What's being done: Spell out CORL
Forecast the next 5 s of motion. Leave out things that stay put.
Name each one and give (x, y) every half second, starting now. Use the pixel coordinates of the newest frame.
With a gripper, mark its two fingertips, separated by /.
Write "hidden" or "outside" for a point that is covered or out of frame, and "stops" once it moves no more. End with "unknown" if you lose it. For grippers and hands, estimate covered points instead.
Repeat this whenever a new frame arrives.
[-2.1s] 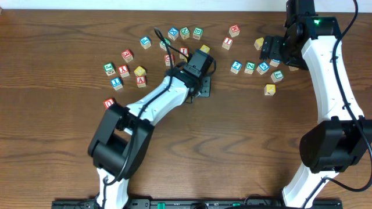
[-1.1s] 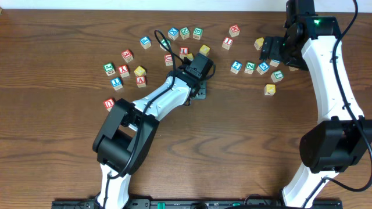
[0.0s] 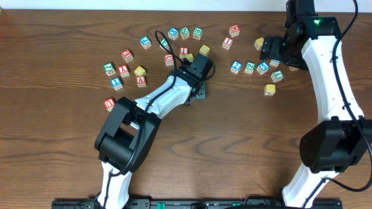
robot's left gripper: (185, 91)/(197, 91) (173, 69)/(188, 70) (124, 75)/(139, 72) (123, 75)/(138, 72) (123, 77)/(138, 74) (124, 75)/(139, 72) stops
robot's right gripper: (265, 56)/(294, 63) (265, 55)/(293, 62) (258, 51)/(284, 57) (278, 47)/(304, 55) (273, 57)/(295, 65) (275, 53)/(290, 60) (271, 57)/(284, 63) (271, 59)/(281, 63) (273, 60)/(280, 63) (275, 57)/(283, 60) (278, 49)/(288, 53)

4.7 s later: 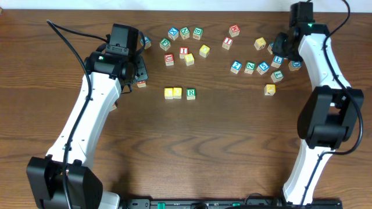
blue L block: (277, 62) (277, 62) (277, 62) (277, 62) (277, 62) (274, 59) (270, 57) (262, 58) (234, 70) (219, 82) (209, 93)
robot's right gripper: (278, 50)/(288, 53) (276, 53)/(286, 57) (273, 58)/(283, 61) (273, 60)/(281, 63) (273, 59)/(280, 62) (274, 60)/(280, 62) (276, 56)/(282, 58) (261, 55)/(266, 57) (231, 69)/(236, 69) (214, 79)/(219, 79) (206, 94)/(211, 93)

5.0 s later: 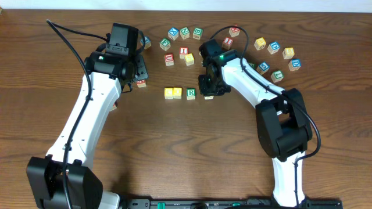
blue L block: (209, 93) (205, 94) (202, 94) (202, 96) (202, 96) (202, 96) (202, 96) hidden hidden (201, 93) (201, 93)
robot's left gripper: (124, 73)/(139, 69) (124, 72)/(139, 69) (124, 73)/(139, 69) (124, 73)/(139, 69) (124, 73)/(139, 69) (133, 83)/(134, 83) (134, 83)/(135, 83) (135, 82)/(136, 82) (135, 81)/(136, 81) (135, 82)/(136, 81) (145, 90)/(146, 90)
robot's right gripper: (206, 94)/(211, 93) (201, 95)/(206, 95) (200, 93)/(206, 93) (199, 95)/(207, 95) (198, 90)/(207, 90) (216, 84)/(217, 84) (214, 102)/(214, 102) (209, 105)/(209, 105) (203, 103)/(203, 103) (206, 107)/(206, 107) (215, 99)/(215, 99)

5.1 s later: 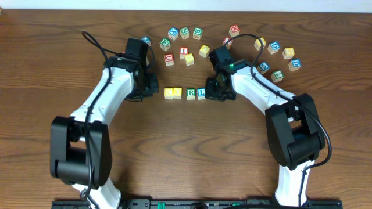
robot's left gripper: (148, 91)/(149, 91) (159, 97)/(160, 97) (162, 94)/(163, 94) (163, 93)/(164, 93) (168, 94)/(168, 94) (168, 93)/(169, 93) (167, 93)/(168, 93) (154, 76)/(155, 77) (136, 74)/(137, 74) (136, 77)/(136, 76) (135, 78)/(136, 78)
robot's right gripper: (213, 97)/(213, 97) (208, 95)/(208, 95) (208, 94)/(208, 94) (203, 93)/(203, 93) (204, 93)/(204, 93) (205, 93)/(205, 93) (206, 92)/(206, 92) (203, 76)/(203, 76) (187, 72)/(187, 72) (183, 75)/(183, 75) (180, 76)/(180, 76)

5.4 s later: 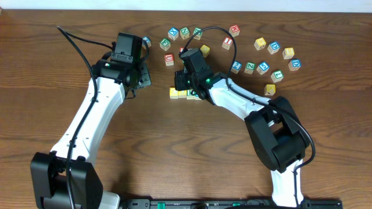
robot's left gripper: (135, 78)/(136, 78) (135, 78)/(136, 78) (135, 78)/(136, 78) (135, 78)/(136, 78) (135, 78)/(136, 78) (130, 77)/(131, 77) (128, 77)/(129, 77) (127, 78)/(129, 78) (127, 78)/(128, 78) (127, 79)/(129, 79) (146, 83)/(147, 83)
robot's right gripper: (179, 78)/(179, 78) (180, 81)/(180, 81) (180, 84)/(180, 84) (180, 84)/(180, 84) (180, 82)/(180, 82) (178, 79)/(178, 79) (174, 81)/(174, 81) (175, 85)/(175, 85) (175, 86)/(175, 86) (177, 80)/(177, 80) (210, 75)/(210, 75)

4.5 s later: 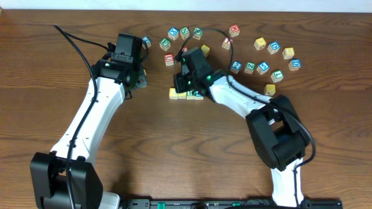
robot's left gripper: (127, 79)/(129, 79) (146, 83)/(147, 83) (156, 91)/(157, 91) (161, 91)/(161, 91) (166, 92)/(167, 92) (169, 93)/(170, 93) (169, 93)/(170, 93) (162, 82)/(163, 82) (174, 68)/(175, 69) (181, 79)/(182, 79) (182, 81)/(183, 81)
robot's right gripper: (177, 80)/(177, 80) (210, 75)/(210, 75) (211, 87)/(211, 87) (208, 95)/(208, 95) (206, 95)/(206, 95) (206, 95)/(206, 95) (207, 92)/(207, 92) (213, 86)/(213, 86) stops

